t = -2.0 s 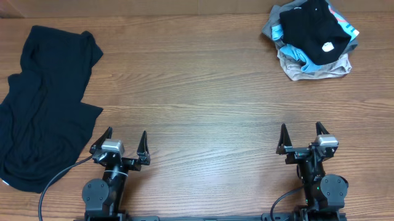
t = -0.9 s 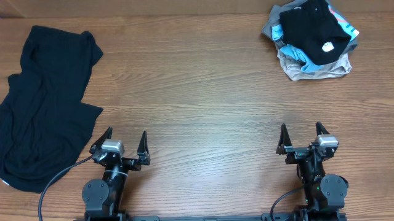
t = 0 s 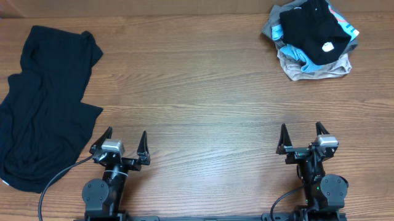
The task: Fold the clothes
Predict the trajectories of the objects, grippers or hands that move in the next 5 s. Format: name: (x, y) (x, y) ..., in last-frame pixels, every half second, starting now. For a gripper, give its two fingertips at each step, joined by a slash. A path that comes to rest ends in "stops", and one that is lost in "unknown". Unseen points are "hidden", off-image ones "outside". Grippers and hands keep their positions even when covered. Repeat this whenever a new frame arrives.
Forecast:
robot's left gripper: (112, 128)/(144, 131) (112, 128)/(144, 131) (112, 128)/(144, 131) (112, 128)/(144, 131) (112, 128)/(144, 131) (112, 128)/(144, 131) (115, 128)/(147, 133) (104, 115)/(138, 116) (113, 111)/(142, 111) (98, 120)/(125, 116) (77, 119)/(102, 113)
robot's right gripper: (283, 125)/(317, 123) (283, 125)/(317, 123) (283, 125)/(317, 123) (283, 125)/(317, 123) (283, 125)/(317, 123) (284, 124)/(318, 123) (270, 130)/(302, 119) (265, 106)/(292, 98) (245, 87)/(262, 86) (238, 91)/(252, 91) (227, 98)/(244, 96)

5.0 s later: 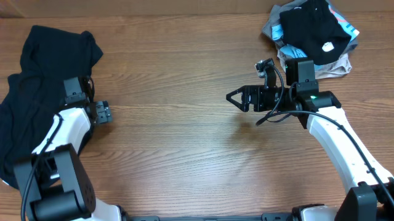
black t-shirt: (47, 109) (47, 109) (72, 103) (98, 96) (117, 91) (132, 87) (135, 86) (135, 86) (135, 86) (138, 85) (165, 81)
robot's left gripper: (77, 119)/(102, 113) (85, 117)/(99, 114) (112, 115)/(112, 115) (176, 92)/(177, 92) (228, 52)/(235, 56) (176, 37)/(205, 46) (90, 50)/(121, 44) (72, 56)/(105, 49) (67, 63)/(102, 56) (67, 66)/(102, 60) (70, 70)/(104, 64)
robot's right gripper: (227, 98)/(244, 96) (230, 98)/(243, 96) (235, 92)/(243, 92) (260, 68)/(269, 70) (274, 61)/(284, 64) (269, 69)/(281, 73) (224, 99)/(240, 99) (219, 102)/(233, 101) (216, 106)/(225, 105) (224, 102)/(224, 102) (264, 81)/(264, 81)

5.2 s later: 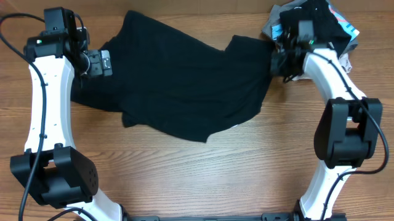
robot's left gripper: (75, 75)/(108, 69) (74, 80)/(106, 73) (75, 99)/(102, 93) (59, 110)/(86, 98) (58, 109)/(86, 96) (59, 110)/(86, 97) (59, 110)/(85, 98) (59, 110)/(85, 98) (75, 116)/(97, 103) (85, 127)/(104, 114) (80, 116)/(100, 103)
robot's right gripper: (273, 69)/(273, 69) (254, 51)/(281, 54) (216, 83)/(241, 81) (204, 126)/(225, 124) (200, 136)/(217, 137) (209, 138)/(217, 139) (233, 124)/(233, 124) (268, 100)/(272, 101) (228, 95)/(248, 95) (185, 119)/(204, 116) (180, 132)/(193, 129)

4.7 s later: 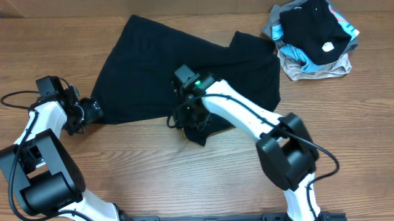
black t-shirt: (185, 79) (185, 79) (185, 79) (185, 78) (186, 76) (188, 75) (188, 76) (187, 76) (183, 87) (166, 85) (163, 61)
robot's left gripper: (83, 122)/(103, 109) (80, 115)/(99, 102) (82, 119)/(101, 106) (83, 117)/(101, 105) (98, 117)/(110, 109) (118, 125)/(131, 119) (127, 126)/(127, 126) (114, 107)/(114, 107) (69, 81)/(69, 81) (40, 56)/(40, 55) (4, 33)/(4, 33)
robot's right gripper: (179, 128)/(197, 124) (187, 132)/(187, 132) (208, 123)/(208, 123) (238, 118)/(239, 118) (268, 104)/(268, 104) (267, 100)/(267, 100) (266, 98)/(266, 98) (274, 97)/(274, 97) (280, 110)/(280, 110) (283, 47)/(283, 47) (338, 39)/(338, 39)

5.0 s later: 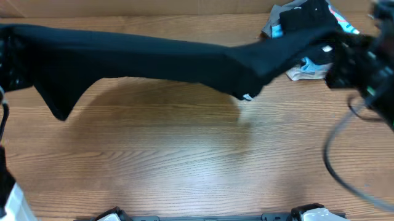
black t-shirt: (163, 61) (157, 91) (166, 52) (175, 12) (174, 44) (179, 71) (175, 87) (172, 107) (171, 106) stops
robot's left gripper: (4, 33)/(4, 33) (16, 33)/(17, 33) outside outside (50, 43)/(50, 43) (57, 70)/(57, 70) (66, 109)/(67, 109) (93, 143)/(93, 143) (87, 143)/(87, 143) (85, 140)/(85, 140) (76, 150)/(98, 128)
robot's right gripper: (338, 39)/(338, 39) (350, 29)/(350, 29) outside outside (305, 7)/(305, 7) (299, 38)/(299, 38) (299, 92)/(299, 92) (289, 121)/(289, 121) (270, 102)/(270, 102) (258, 90)/(258, 90) (247, 93)/(273, 93)

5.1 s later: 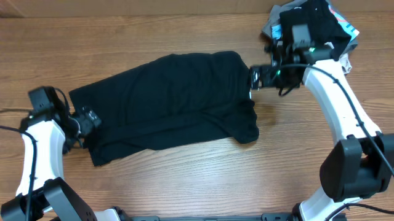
black t-shirt: (169, 106) (169, 106) (169, 106) (166, 103) (164, 101) (159, 97) (156, 93) (159, 89) (162, 88) (167, 100) (164, 92)
robot's left gripper: (74, 141)/(97, 120) (55, 97)/(83, 84) (66, 91)/(81, 85) (76, 95)/(80, 94) (72, 85)/(72, 85) (68, 50)/(68, 50) (76, 53)/(76, 53) (74, 54)/(74, 54) (67, 66)/(67, 66) (71, 89)/(71, 89) (63, 71)/(63, 71)
robot's right gripper: (249, 81)/(276, 80) (250, 57)/(278, 52) (243, 59)/(265, 55) (232, 61)/(252, 55) (223, 62)/(246, 56) (218, 58)/(240, 53) (218, 54)/(234, 52) (225, 57)/(227, 57) (240, 47)/(240, 47) (250, 78)/(250, 78) (242, 52)/(242, 52)

